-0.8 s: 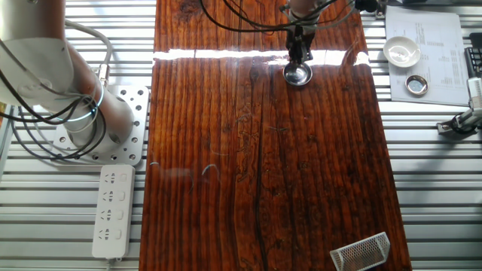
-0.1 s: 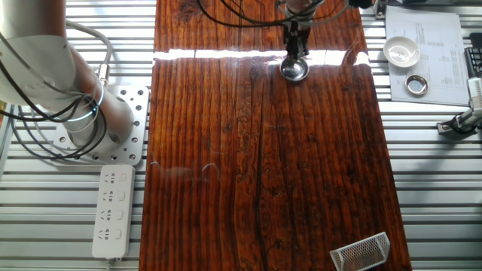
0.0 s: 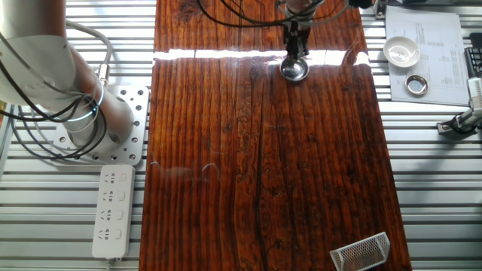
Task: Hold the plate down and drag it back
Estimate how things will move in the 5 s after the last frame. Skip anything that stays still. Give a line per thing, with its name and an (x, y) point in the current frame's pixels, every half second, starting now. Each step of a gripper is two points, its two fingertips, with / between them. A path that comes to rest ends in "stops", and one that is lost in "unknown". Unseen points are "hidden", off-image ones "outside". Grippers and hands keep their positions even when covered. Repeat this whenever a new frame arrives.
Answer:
gripper: (292, 59)/(292, 60) (291, 57)/(291, 58) (290, 56)/(290, 57) (290, 56)/(290, 57) (290, 56)/(290, 57) (290, 56)/(290, 57) (290, 56)/(290, 57) (290, 56)/(290, 57) (290, 56)/(290, 58) (289, 49)/(291, 58) (291, 41)/(296, 62)

